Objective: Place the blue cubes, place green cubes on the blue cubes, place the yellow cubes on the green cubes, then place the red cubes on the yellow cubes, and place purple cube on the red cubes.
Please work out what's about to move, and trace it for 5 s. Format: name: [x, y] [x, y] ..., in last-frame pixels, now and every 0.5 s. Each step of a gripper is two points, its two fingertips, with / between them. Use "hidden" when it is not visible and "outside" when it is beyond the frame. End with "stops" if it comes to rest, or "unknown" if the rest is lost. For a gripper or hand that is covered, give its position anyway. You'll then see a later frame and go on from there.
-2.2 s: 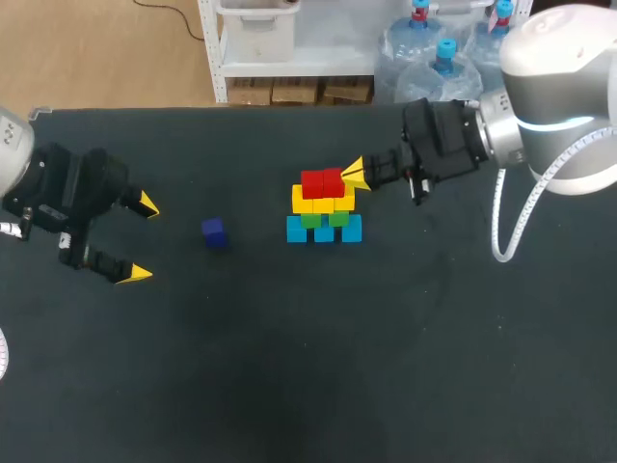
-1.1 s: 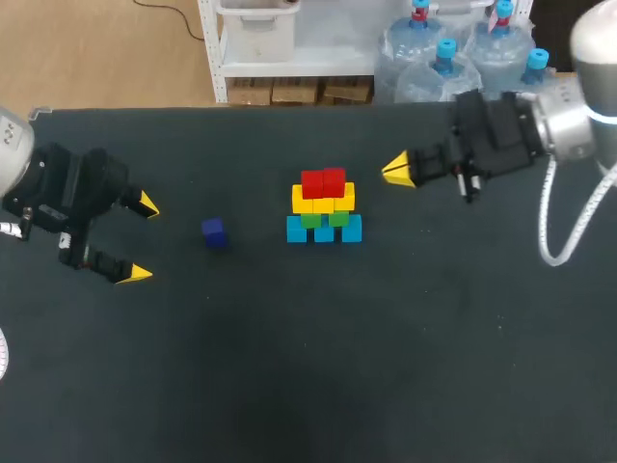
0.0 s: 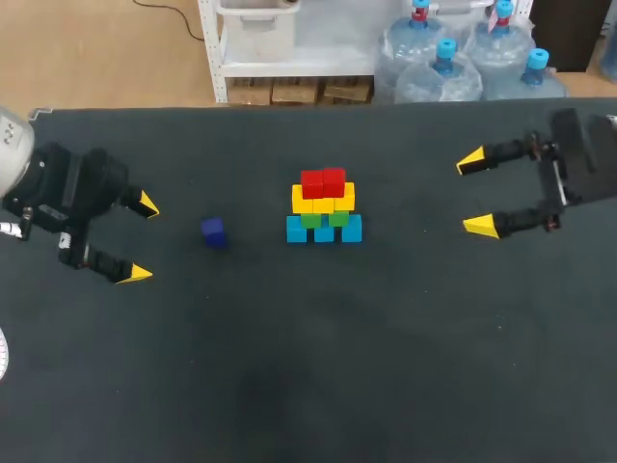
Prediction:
purple cube: [214, 232] [214, 232] [214, 232] [214, 232] [214, 232] [214, 232] [214, 233] [217, 231] [220, 220] [233, 164] [275, 154]
robot's left gripper: [153, 215]/[146, 272] [153, 214]/[146, 272] [162, 194]/[164, 248] [189, 204]/[199, 252] [205, 206]/[216, 251] [206, 205]/[217, 248] [210, 218]/[215, 241] [213, 222]/[217, 236] [220, 203]/[219, 220] [235, 148]/[232, 167] [274, 139]/[272, 157]

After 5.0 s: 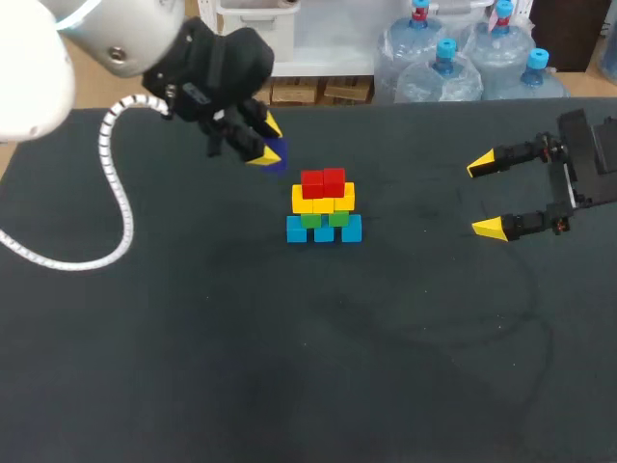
purple cube: [275, 154] [309, 161] [327, 163] [330, 163] [326, 164] stops
robot's left gripper: [274, 139]/[272, 157] [309, 147]/[307, 164] [327, 150]/[327, 165] [329, 148]/[329, 163] [325, 150]/[325, 165] [324, 152]/[324, 167] stops

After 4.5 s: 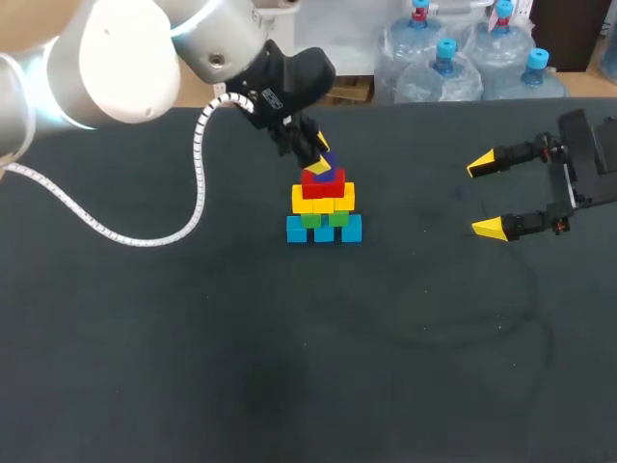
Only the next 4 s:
robot's left gripper: [323, 153]/[323, 168] [324, 150]/[325, 171] [334, 115]/[331, 163] [288, 106]/[281, 160] [232, 131]/[225, 188] [203, 145]/[196, 205] [191, 153]/[183, 213] [173, 157]/[168, 218] [153, 155]/[149, 217]

